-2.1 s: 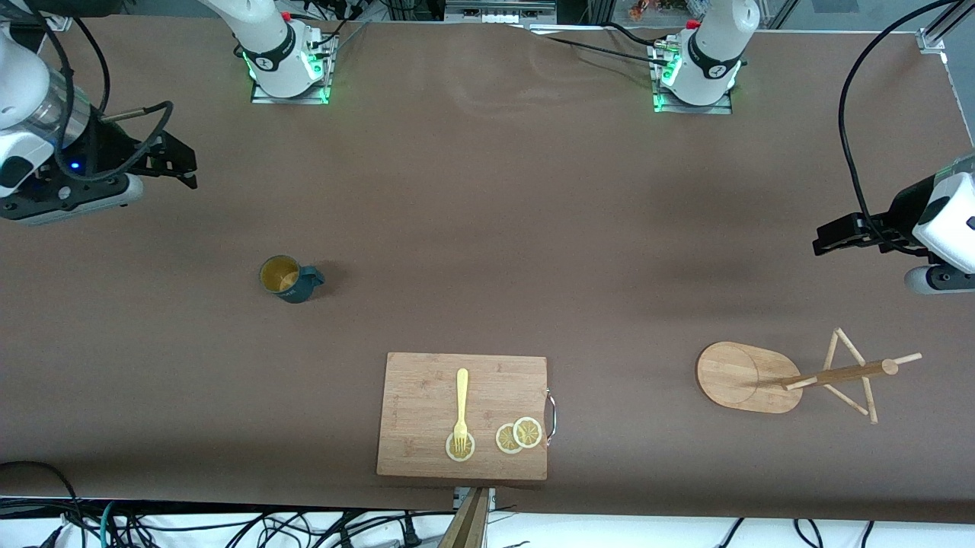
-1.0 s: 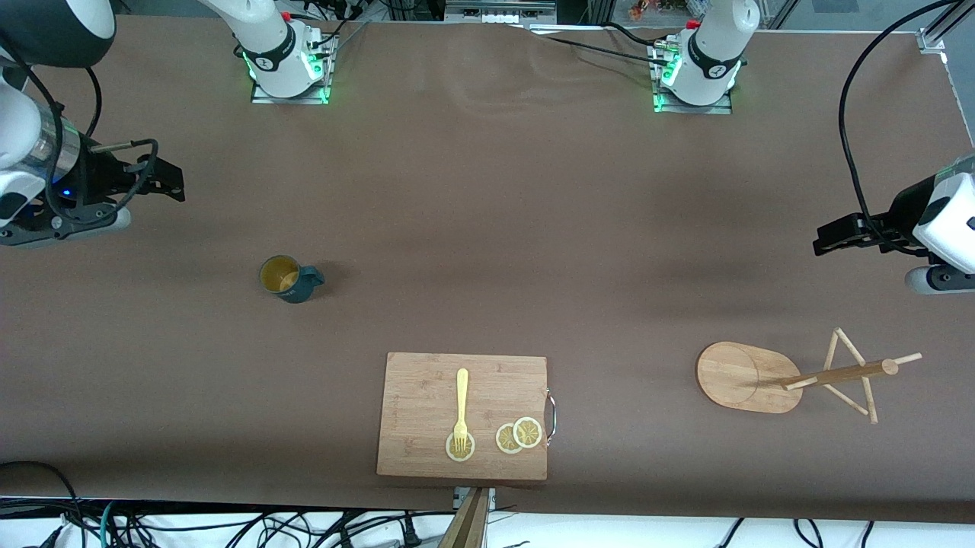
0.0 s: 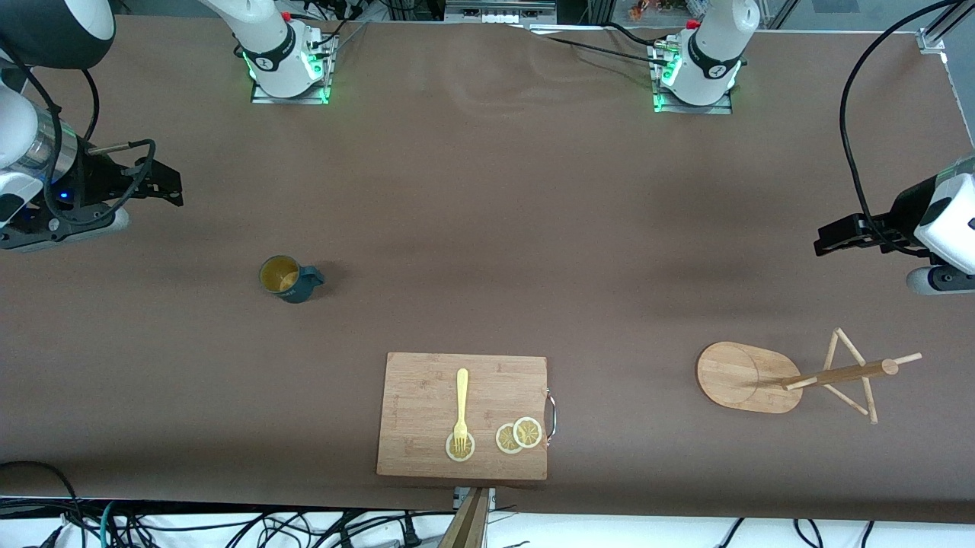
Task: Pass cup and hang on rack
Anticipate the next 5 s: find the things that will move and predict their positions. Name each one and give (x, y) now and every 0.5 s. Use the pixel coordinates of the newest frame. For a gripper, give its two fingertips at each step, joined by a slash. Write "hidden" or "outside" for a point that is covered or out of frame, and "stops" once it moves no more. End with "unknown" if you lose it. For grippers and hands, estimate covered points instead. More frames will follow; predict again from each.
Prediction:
teal mug with yellow interior: (289, 280) (289, 280) (289, 280) (289, 280) (289, 280) (342, 276) (423, 268) (527, 238) (569, 225) (574, 221) (577, 218)
robot's left gripper: (818, 248)/(877, 246) (817, 248)/(877, 246) (818, 249)/(877, 246) (818, 253)/(876, 250) (824, 245)/(883, 242) (792, 214)/(848, 214) (788, 191)/(840, 215) (772, 181)/(804, 223) (745, 190)/(756, 238) (719, 198)/(715, 244) (691, 202)/(688, 246)
robot's right gripper: (117, 214)/(178, 200) (125, 217)/(185, 203) (167, 248)/(219, 234) (220, 286)/(263, 274) (242, 289)/(274, 280) (281, 288)/(283, 287) (399, 269)/(400, 269) (520, 245)/(521, 245) (558, 216)/(560, 215) (545, 215)/(566, 209) (440, 240)/(492, 236)

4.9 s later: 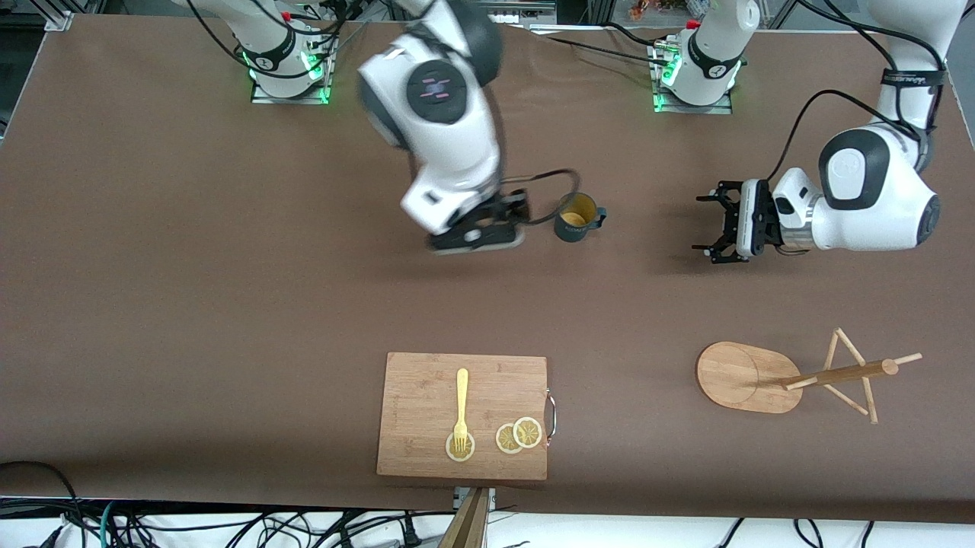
teal mug with yellow interior: (577, 218) (577, 218) (577, 218) (577, 218) (577, 218) (577, 218) (582, 223) (615, 249) (683, 262) (754, 274) (792, 295)
robot's left gripper: (698, 202)/(694, 246) (654, 201)/(653, 242) (624, 201)/(624, 238) (604, 197)/(606, 232) (597, 194)/(598, 230) (588, 196)/(591, 226) (590, 212)/(592, 219) (618, 224)/(619, 232) (708, 226)/(705, 232) (781, 240)/(773, 244) (825, 258)/(815, 261)
robot's right gripper: (466, 231)/(513, 226) (312, 241)/(369, 238) (167, 191)/(227, 186) (121, 180)/(180, 174) (109, 181)/(171, 175) (87, 173)/(153, 168) (81, 175)/(147, 170) stops

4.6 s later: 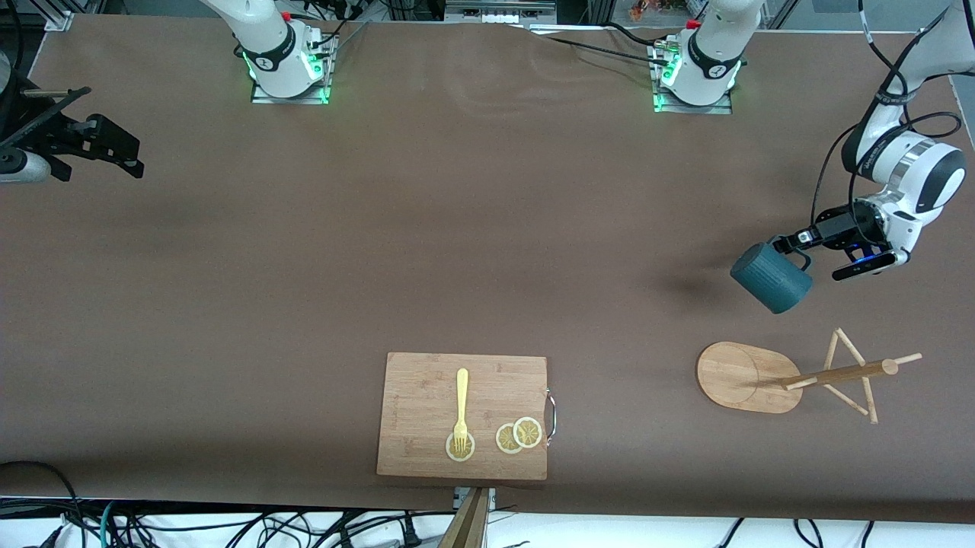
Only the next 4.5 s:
teal mug with yellow interior: (772, 277) (800, 301) (827, 325) (831, 336) stops
robot's left gripper: (786, 244)/(778, 247) (836, 266)/(825, 268) (851, 291)/(839, 293) (852, 309)/(840, 310) (866, 307)/(833, 310) (845, 254)/(806, 263) (825, 176)/(819, 194) (794, 164)/(827, 186) (801, 193)/(858, 219) (830, 194)/(895, 212)
robot's right gripper: (72, 175)/(139, 173) (76, 176)/(142, 173) (84, 182)/(149, 179) (99, 187)/(163, 182) stops

